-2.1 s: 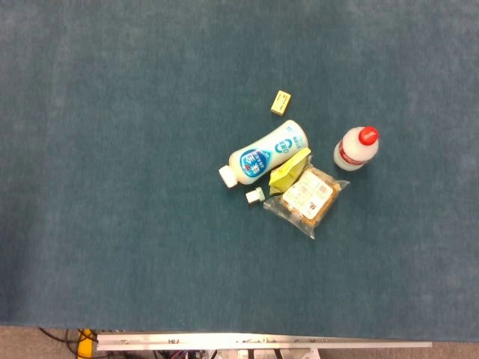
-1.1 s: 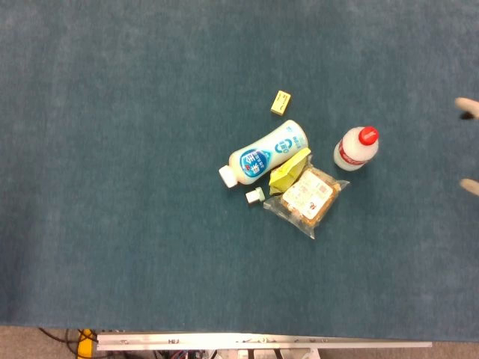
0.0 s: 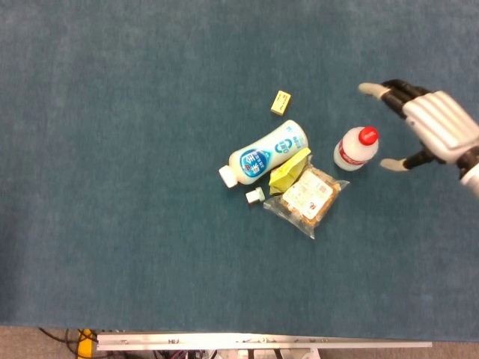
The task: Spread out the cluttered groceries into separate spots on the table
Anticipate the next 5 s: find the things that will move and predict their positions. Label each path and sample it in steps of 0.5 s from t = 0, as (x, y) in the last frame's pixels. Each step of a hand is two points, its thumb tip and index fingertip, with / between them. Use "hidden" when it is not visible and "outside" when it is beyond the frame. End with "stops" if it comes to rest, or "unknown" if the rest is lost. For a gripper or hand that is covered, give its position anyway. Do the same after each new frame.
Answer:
red-capped cola bottle: (356, 148) (356, 148) (359, 140) (376, 114) (370, 103) (343, 104) stops
right robot hand: (382, 163)/(360, 87) (364, 171)/(338, 101) (353, 151)/(347, 129) (369, 125)/(364, 102) (362, 113)/(358, 89) (361, 116)/(348, 54) (351, 139)/(332, 66) (334, 186)/(295, 123) (319, 192)/(274, 138) (299, 186)/(267, 148) (295, 185)/(279, 159)

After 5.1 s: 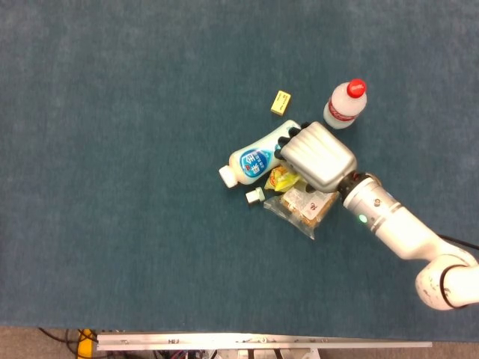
yellow snack bag: (287, 171) (282, 174) (263, 197) (245, 238) (261, 231) (261, 231) (261, 231) (261, 231) (259, 229) (247, 232) (246, 231)
clear packet of brown snacks: (308, 197) (308, 197) (308, 197) (308, 197) (308, 197) (308, 197) (308, 197) (309, 197) (312, 204) (308, 224) (314, 251)
right robot hand: (295, 185)/(281, 162) (289, 186)/(280, 167) (274, 208)/(273, 196) (256, 251)/(244, 233) (280, 253)/(222, 212) (317, 222)/(261, 180) (329, 216)/(273, 174) (328, 220)/(277, 182) (324, 223)/(291, 194) (320, 241)/(288, 209) (329, 266)/(289, 237)

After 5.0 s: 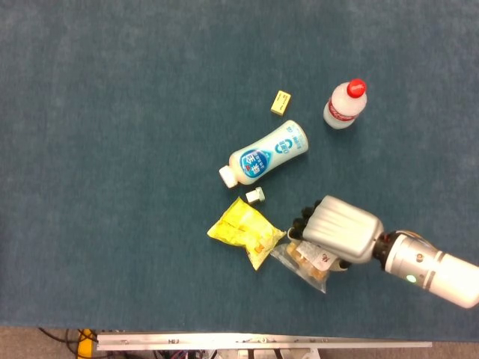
white drink bottle with blue label: (265, 154) (265, 154) (265, 154) (265, 154) (265, 154) (265, 155) (258, 154) (249, 142) (293, 107) (334, 86) (372, 106)
right robot hand: (329, 267)/(291, 238) (320, 252)/(266, 213) (298, 197)/(249, 148) (281, 176)/(232, 130) (281, 172)/(235, 129) (274, 171)/(235, 135) (266, 167)/(235, 136) (260, 157)/(233, 119) (299, 128)/(283, 82) (336, 110)/(327, 59) (376, 129)/(366, 80)

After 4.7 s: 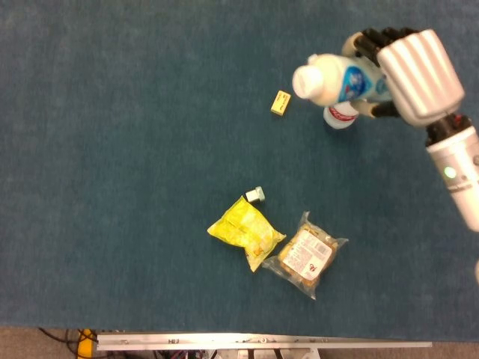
white drink bottle with blue label: (351, 79) (391, 130) (399, 157) (389, 165) (391, 166) (394, 164) stops
right robot hand: (352, 104)/(346, 52) (396, 150)/(383, 105) (406, 175)/(389, 135) (398, 182)/(377, 143) (404, 182)/(381, 143) (407, 181)/(384, 139) (408, 193)/(377, 145) (417, 193)/(384, 143) (420, 190)/(388, 138) (397, 193)/(367, 143) (357, 203)/(328, 166)

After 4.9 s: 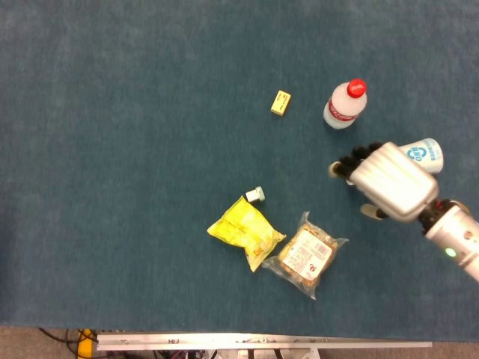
right robot hand: (362, 209)/(332, 172) (340, 181)/(313, 140) (403, 160)/(385, 111) (419, 163)/(402, 114) (429, 164)/(414, 115) (432, 160)/(417, 111) (438, 150)/(425, 102) (446, 143)/(435, 95) (449, 144)/(439, 95) (451, 144)/(442, 96) (454, 143)/(444, 95)
left robot hand: outside outside (60, 205)/(73, 185) (98, 198)/(112, 177) (138, 193)/(152, 171) (176, 192)/(191, 169) (214, 195)/(231, 175) (240, 200)/(257, 181) (242, 207)/(270, 180) (247, 211)/(274, 187) (256, 213)/(278, 194)

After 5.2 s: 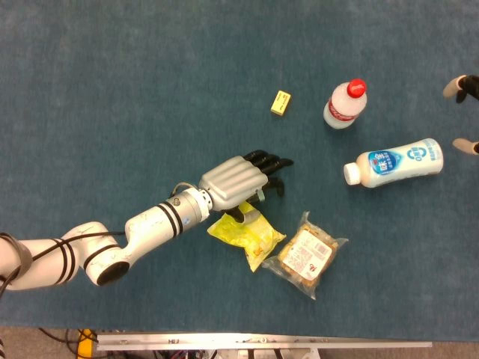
small white and green block: (255, 196) (255, 196) (253, 198) (253, 199) (251, 195) (225, 186) (168, 180) (137, 187) (143, 176) (150, 172) (151, 171)
right robot hand: (454, 142)/(445, 94) (456, 142)/(448, 94) (456, 143)/(448, 94) (457, 141)/(450, 93) (458, 140)/(451, 91) (454, 141)/(445, 92) (442, 144)/(433, 96) (438, 146)/(428, 98) (441, 147)/(432, 97) (442, 144)/(433, 95) (442, 141)/(433, 93)
left robot hand: (259, 214)/(281, 194) (251, 210)/(272, 191) (243, 208)/(262, 190) (245, 209)/(263, 193) (244, 205)/(262, 189) (218, 197)/(235, 180) (162, 192)/(176, 173) (132, 199)/(146, 179) (127, 196)/(145, 168) (136, 177)/(154, 146) (142, 166)/(158, 133)

